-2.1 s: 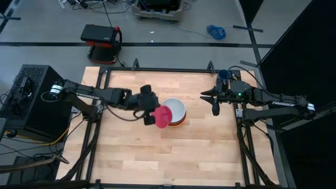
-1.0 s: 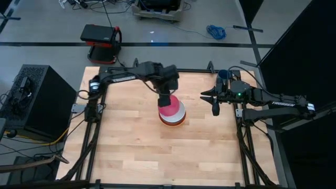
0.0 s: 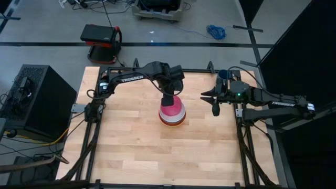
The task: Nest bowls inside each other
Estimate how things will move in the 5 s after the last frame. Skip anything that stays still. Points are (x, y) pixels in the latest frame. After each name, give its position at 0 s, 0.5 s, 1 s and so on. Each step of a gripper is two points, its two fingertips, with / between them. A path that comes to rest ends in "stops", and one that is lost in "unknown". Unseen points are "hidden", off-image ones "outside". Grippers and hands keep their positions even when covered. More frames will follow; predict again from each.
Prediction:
robot's left gripper: (173, 97)/(173, 97) (172, 99)/(172, 99) (172, 102)/(172, 102) (172, 103)/(172, 103) (172, 107)/(172, 109) (178, 101)/(178, 106) (176, 108)/(176, 114) (182, 100)/(182, 105) (180, 97)/(180, 98) (182, 104)/(183, 105) (181, 113)/(182, 114)

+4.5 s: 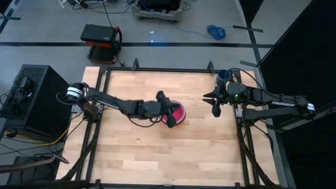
robot's left gripper: (182, 104)/(183, 105) (181, 113)/(182, 114) (183, 116)/(183, 117) (182, 118)/(183, 119) (182, 120)/(182, 120) (183, 120)/(183, 120) (185, 119)/(185, 119) (183, 111)/(183, 111) (162, 101)/(162, 101) (154, 98)/(154, 98) (154, 99)/(154, 99)
robot's right gripper: (203, 100)/(203, 97) (202, 99)/(203, 96) (202, 98)/(202, 95) (201, 98)/(202, 95) (201, 98)/(202, 95) (201, 97)/(202, 94) (201, 97)/(202, 94) (202, 94)/(203, 91) (213, 83)/(214, 82) (220, 78)/(220, 77) (220, 74)/(221, 74)

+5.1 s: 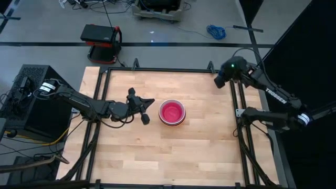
blue cup: hidden hidden hidden hidden hidden (210, 86) (202, 104) (201, 109) hidden hidden hidden
robot's right gripper: (221, 74)/(221, 73) (219, 79)/(224, 75) (218, 82)/(223, 78) (218, 82)/(221, 80) (220, 80)/(220, 80) (210, 88)/(210, 88) (205, 114)/(205, 114) (202, 117)/(202, 117) (198, 118)/(198, 118) (196, 118)/(196, 118) (195, 120)/(195, 120)

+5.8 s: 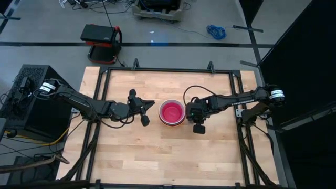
robot's left gripper: (155, 101)/(155, 102) (155, 101)/(155, 102) (155, 102)/(155, 103) (149, 104)/(149, 104) (135, 101)/(135, 101) (120, 96)/(120, 96) (121, 100)/(121, 100) (126, 106)/(126, 106) (127, 108)/(127, 108) (128, 109)/(128, 109) (129, 110)/(129, 110)
robot's right gripper: (194, 121)/(194, 121) (194, 123)/(194, 120) (194, 114)/(194, 110) (200, 97)/(200, 97) (212, 101)/(212, 101) (224, 101)/(224, 101) (218, 104)/(218, 104) (215, 106)/(215, 106) (212, 108)/(212, 108) (210, 110)/(210, 110) (209, 109)/(209, 109)

